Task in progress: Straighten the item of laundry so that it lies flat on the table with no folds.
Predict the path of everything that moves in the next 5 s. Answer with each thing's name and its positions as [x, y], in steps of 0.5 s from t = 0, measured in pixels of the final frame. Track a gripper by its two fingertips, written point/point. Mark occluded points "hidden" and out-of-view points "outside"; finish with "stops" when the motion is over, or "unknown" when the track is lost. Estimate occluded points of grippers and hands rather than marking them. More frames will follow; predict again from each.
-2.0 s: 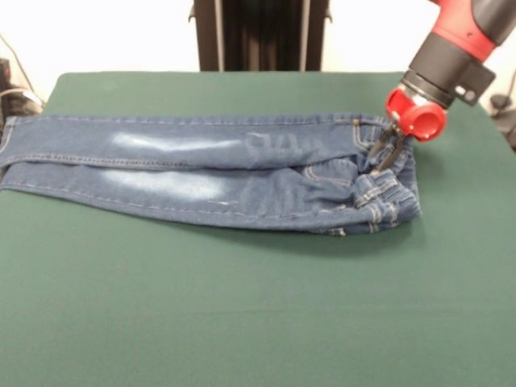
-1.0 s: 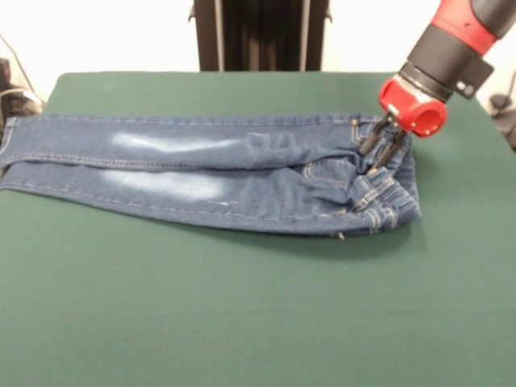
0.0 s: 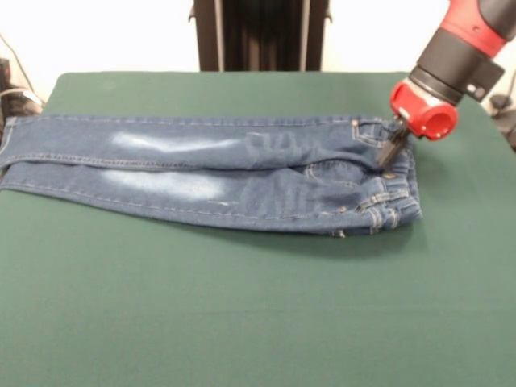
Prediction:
gripper: [381, 165]/[381, 165] [428, 168]/[428, 168] [472, 167]/[472, 167] [470, 170]/[456, 156] [458, 169]/[441, 153] [454, 170]/[436, 155] [424, 169]/[407, 154] [374, 179]/[358, 164] [350, 193]/[335, 176] [344, 193]/[334, 181] [337, 187]/[337, 187]

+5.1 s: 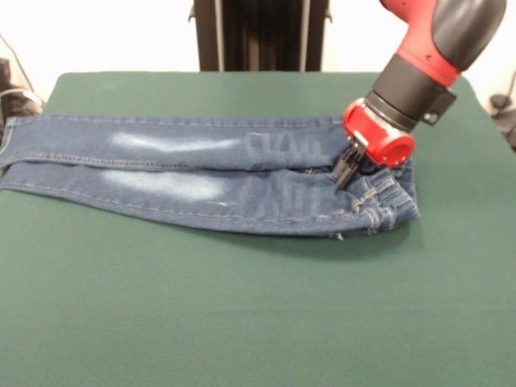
blue jeans: [228, 170] [228, 170] [228, 170] [229, 170] [233, 170] [238, 168] [248, 166] [257, 164] [265, 163] stops
gripper: [337, 187]/[337, 187] [337, 185]/[337, 185] [338, 185]/[338, 185] [340, 182]/[340, 182] [343, 179]/[343, 179] [354, 177]/[354, 177] [367, 173]/[367, 173] [381, 169]/[381, 169] [400, 177]/[390, 161] [402, 178]/[391, 161] [414, 171]/[402, 154]

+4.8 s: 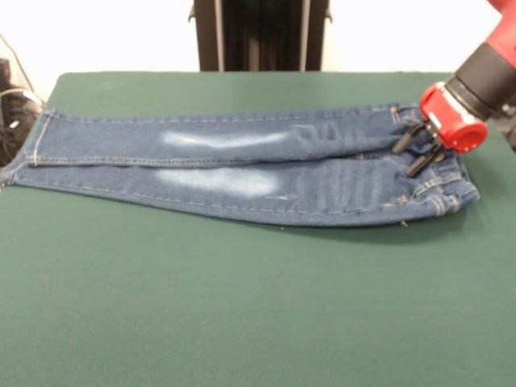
gripper: [408, 174]/[397, 157] [422, 174]/[408, 158] [385, 189]/[370, 173] [294, 196]/[281, 178] [261, 200]/[245, 184] [261, 200]/[240, 187] [261, 200]/[238, 188] [262, 191]/[239, 179] [271, 150]/[246, 139] [186, 157]/[161, 142] [77, 157]/[55, 139]

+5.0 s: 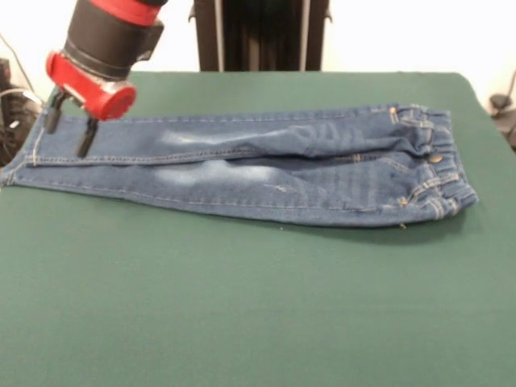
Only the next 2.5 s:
gripper: [77, 157]/[55, 139] [84, 177]/[63, 160] [95, 194]/[73, 178] [93, 196]/[70, 182] [93, 198]/[69, 185] [91, 197]/[91, 197]

